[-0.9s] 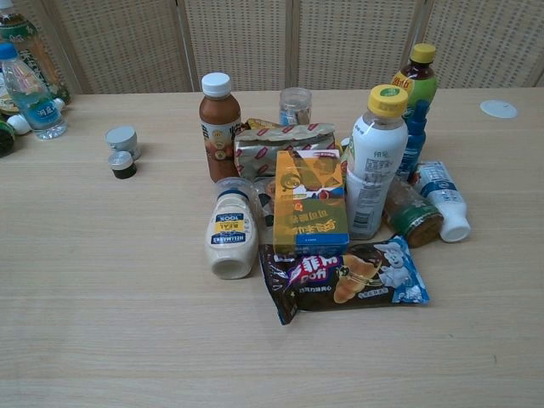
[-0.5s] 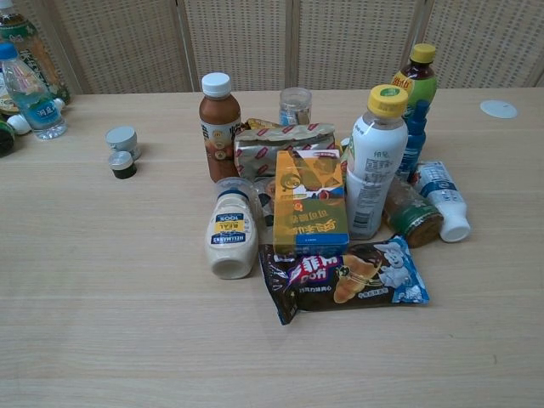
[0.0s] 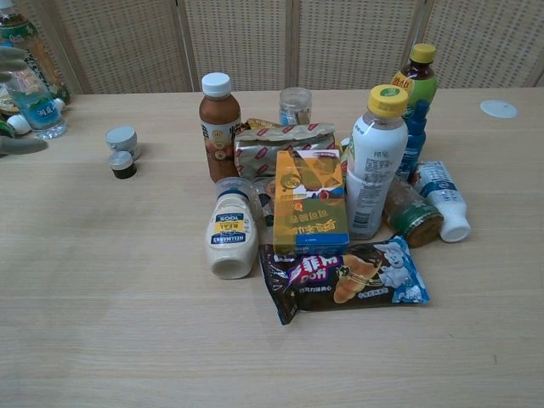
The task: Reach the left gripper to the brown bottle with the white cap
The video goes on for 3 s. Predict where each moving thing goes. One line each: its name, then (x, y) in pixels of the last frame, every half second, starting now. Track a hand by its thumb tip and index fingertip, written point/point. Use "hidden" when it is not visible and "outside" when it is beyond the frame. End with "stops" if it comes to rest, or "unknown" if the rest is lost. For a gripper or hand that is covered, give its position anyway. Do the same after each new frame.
brown bottle with white cap: (222, 129) (222, 129) (222, 129) (222, 129) (207, 87) (166, 40) (131, 10)
five-fingered robot hand: (46, 145)/(26, 53) (151, 133)/(122, 66) (218, 139)/(192, 76) (244, 140)/(216, 82) (230, 94)/(200, 45) outside outside

